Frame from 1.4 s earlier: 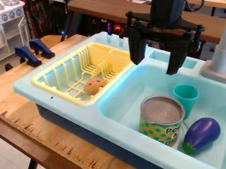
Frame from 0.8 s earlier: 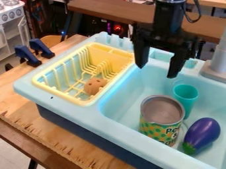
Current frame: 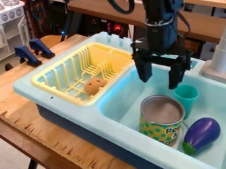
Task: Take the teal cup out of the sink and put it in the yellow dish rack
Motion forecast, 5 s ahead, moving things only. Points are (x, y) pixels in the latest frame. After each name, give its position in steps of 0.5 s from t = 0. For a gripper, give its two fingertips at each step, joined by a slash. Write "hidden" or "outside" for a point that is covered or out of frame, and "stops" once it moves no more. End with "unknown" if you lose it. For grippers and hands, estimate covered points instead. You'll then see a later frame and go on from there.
teal cup: (185, 101) (185, 101) (185, 101) (185, 101) (185, 101) (182, 88) (177, 66) (143, 35) (107, 25) (90, 34) (86, 46)
black robot gripper: (145, 82)/(172, 89) (154, 84)/(182, 91) (159, 86)/(188, 94) (162, 89)/(186, 95) (169, 92)/(183, 96) (167, 80)/(178, 82) (160, 59)/(170, 58) (126, 29)/(135, 27) (91, 20)/(100, 18) (75, 28)/(84, 26) (73, 41)/(81, 38)

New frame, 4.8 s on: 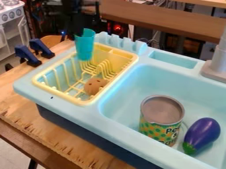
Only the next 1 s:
teal cup: (85, 44) (87, 50) (88, 56)
black robot gripper: (71, 38)/(79, 36) (75, 44)/(84, 42) (77, 46)/(91, 44)

